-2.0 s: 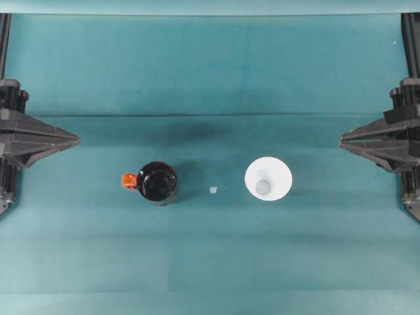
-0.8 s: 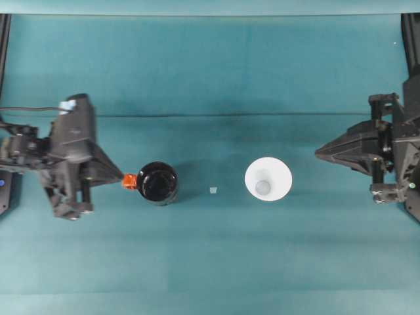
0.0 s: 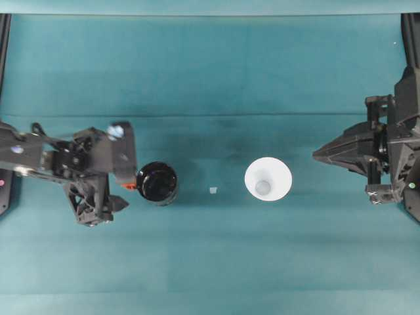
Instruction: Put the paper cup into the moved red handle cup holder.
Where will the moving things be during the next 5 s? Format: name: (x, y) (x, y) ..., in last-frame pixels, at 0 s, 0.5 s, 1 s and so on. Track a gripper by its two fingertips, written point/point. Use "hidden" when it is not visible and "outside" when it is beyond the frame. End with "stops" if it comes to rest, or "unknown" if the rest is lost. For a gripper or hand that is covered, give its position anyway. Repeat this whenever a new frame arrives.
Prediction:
black cup holder with red handle: (154, 183) (154, 183) (154, 183) (159, 188) (197, 181) (211, 181) (212, 180) (212, 178) (212, 176) stops
robot's left gripper: (128, 168)/(131, 209) (135, 162)/(136, 201) (140, 164)/(141, 202) (143, 190)/(142, 200) (183, 185)/(182, 196) (196, 181)/(195, 192) (194, 176)/(193, 187) (197, 177)/(196, 188) (197, 173)/(196, 194) (193, 167)/(191, 202) (158, 161)/(155, 199)

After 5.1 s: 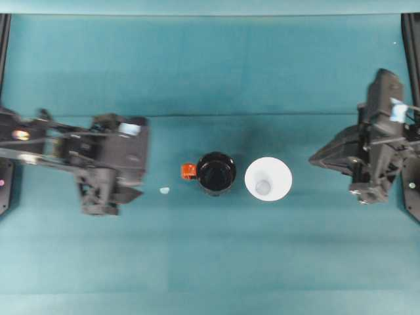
white paper cup: (268, 179) (268, 179) (268, 179) (268, 179) (270, 181) (263, 166) (244, 143) (219, 152) (217, 161) (219, 165) (217, 170)
robot's left gripper: (147, 159)/(144, 197) (127, 159)/(124, 198) (126, 159)/(124, 198) (131, 160)/(128, 199) (127, 162)/(125, 200) (127, 161)/(125, 199) (126, 161)/(124, 199) (126, 161)/(124, 199) (128, 161)/(126, 199) stops
robot's right gripper: (312, 159)/(313, 158) (291, 160)/(293, 154) (271, 179)/(287, 138) (265, 185)/(281, 149) (273, 169)/(273, 168) (270, 161)/(270, 161) (248, 126)/(248, 126) (223, 137)/(223, 137) (224, 149)/(224, 149) (223, 151)/(223, 151) (218, 164)/(224, 151)

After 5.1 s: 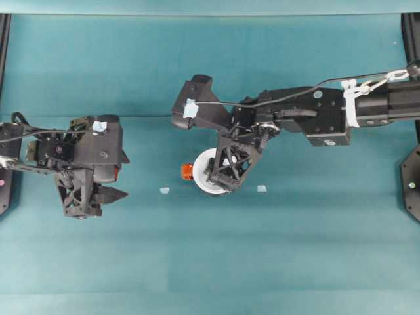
robot's left gripper: (130, 161)/(128, 199) (129, 161)/(127, 199) (129, 161)/(128, 199) (135, 161)/(136, 198) stops
robot's right gripper: (215, 170)/(225, 147) (205, 171)/(219, 139) (199, 145)/(214, 109) (214, 138)/(223, 96) (248, 136)/(256, 93) (259, 143)/(266, 102) (261, 145)/(267, 104) stops

